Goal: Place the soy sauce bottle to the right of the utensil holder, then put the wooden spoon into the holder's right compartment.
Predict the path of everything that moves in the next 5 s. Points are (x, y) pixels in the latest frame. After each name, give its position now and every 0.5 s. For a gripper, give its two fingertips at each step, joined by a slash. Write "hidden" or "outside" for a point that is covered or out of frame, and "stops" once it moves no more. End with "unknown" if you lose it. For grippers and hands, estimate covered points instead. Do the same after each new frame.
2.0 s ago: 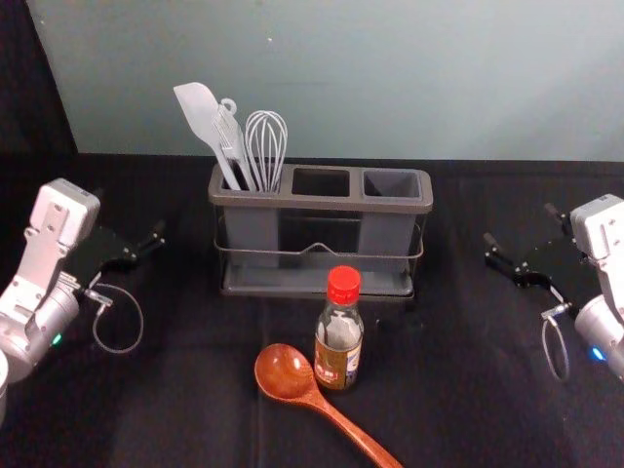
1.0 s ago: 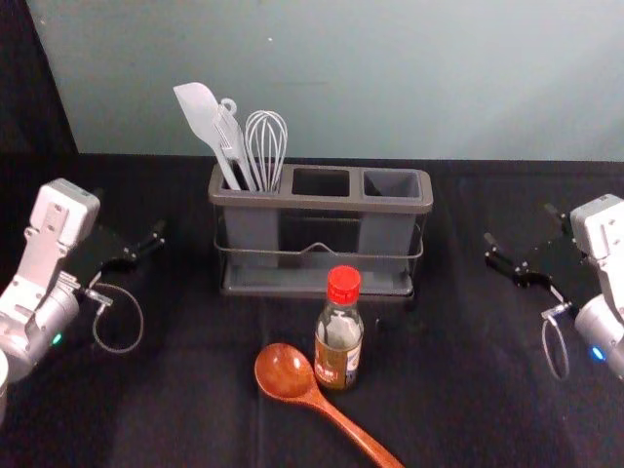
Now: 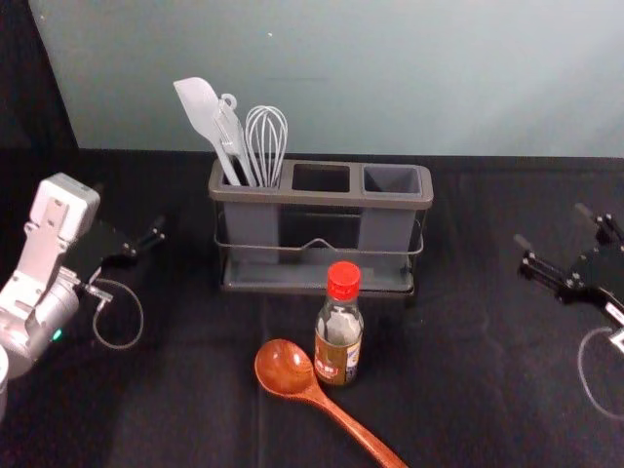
red-capped soy sauce bottle: (339, 330) (339, 330) (339, 330) (339, 330) (339, 330) (339, 330) (339, 330) (339, 327) (368, 285) (404, 190) (414, 134)
robot's right gripper: (515, 248)/(573, 216) (467, 306)/(511, 261) (398, 340)/(435, 285) (347, 331)/(385, 275) (320, 316)/(359, 263) (315, 312)/(355, 260) (322, 301)/(347, 268) (328, 295)/(344, 275) (362, 251)/(379, 230) (403, 145)/(423, 122) (416, 70)/(437, 51)

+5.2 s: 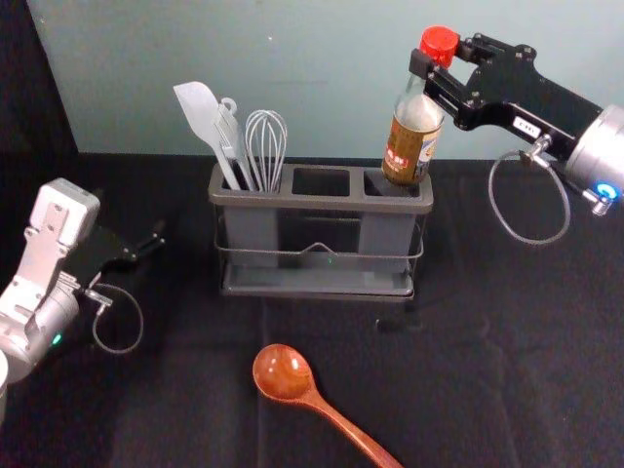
red-capped soy sauce bottle: (418, 111) (451, 120) (484, 130) (489, 158) (476, 198) (466, 220) (457, 230) (453, 233) (451, 232) stops
robot's right gripper: (415, 60)/(437, 42) (435, 51)/(457, 34) (496, 60)/(519, 46) (495, 121)/(517, 108) (478, 167)/(498, 156) (464, 188)/(483, 176) (457, 193)/(477, 181) (452, 197)/(471, 185) (449, 199)/(468, 187) (441, 205)/(474, 184) (435, 210)/(483, 179)

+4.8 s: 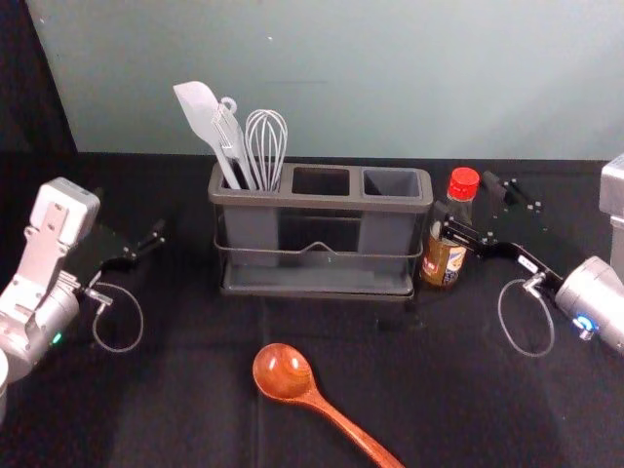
robot's right gripper: (436, 209)/(482, 180) (442, 202)/(491, 171) (467, 162)/(524, 124) (389, 216)/(441, 155) (310, 321)/(350, 260) (285, 394)/(320, 336) (269, 406)/(303, 347) (264, 407)/(297, 349) (265, 409)/(299, 352) stops

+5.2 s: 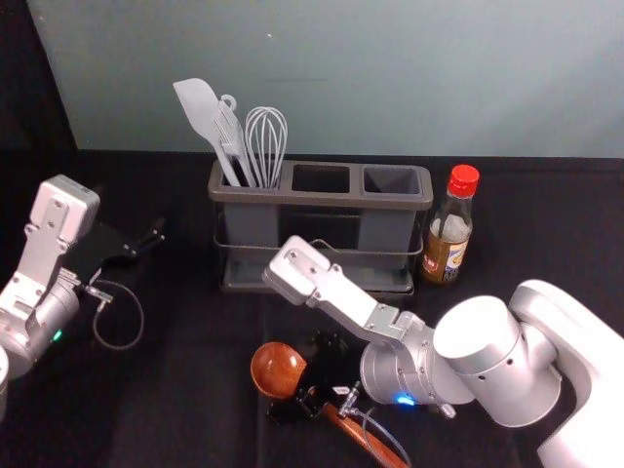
wooden spoon: (320, 403) (319, 405) (318, 407) (317, 407) (340, 308) (363, 210) (382, 126) (387, 95) (392, 65) (385, 71) (384, 83)
robot's right gripper: (266, 411)/(300, 354) (265, 414)/(298, 358) (266, 412)/(297, 359) (267, 408)/(295, 361) (260, 321)/(293, 272) (307, 203)/(351, 153) (352, 87)/(409, 52) (362, 52)/(419, 20) (357, 40)/(412, 8) (349, 46)/(403, 14) (348, 54)/(399, 23)

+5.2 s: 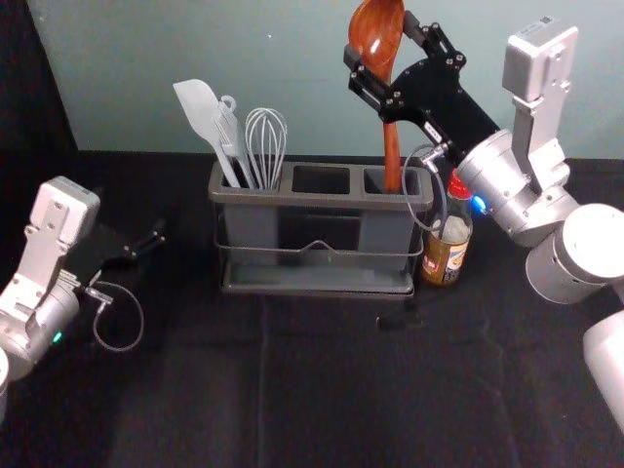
wooden spoon: (384, 88) (388, 113) (389, 138) (391, 159) (391, 175) (389, 186) (387, 195) (384, 198) (380, 192) stops
robot's right gripper: (348, 56)/(400, 24) (353, 78)/(402, 48) (355, 103)/(404, 73) (363, 124)/(411, 93) (369, 140)/(417, 110) (367, 154)/(414, 125) (363, 159)/(409, 130) (359, 163)/(416, 126) (360, 157)/(419, 117) (386, 142)/(453, 98) (443, 186)/(515, 144)

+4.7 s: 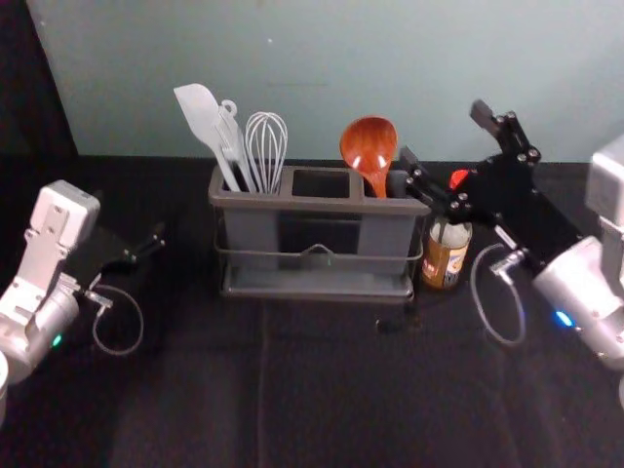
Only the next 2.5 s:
robot's right gripper: (407, 155)/(476, 110) (463, 209)/(535, 171) (468, 267)/(534, 239) (457, 285)/(519, 262) stops

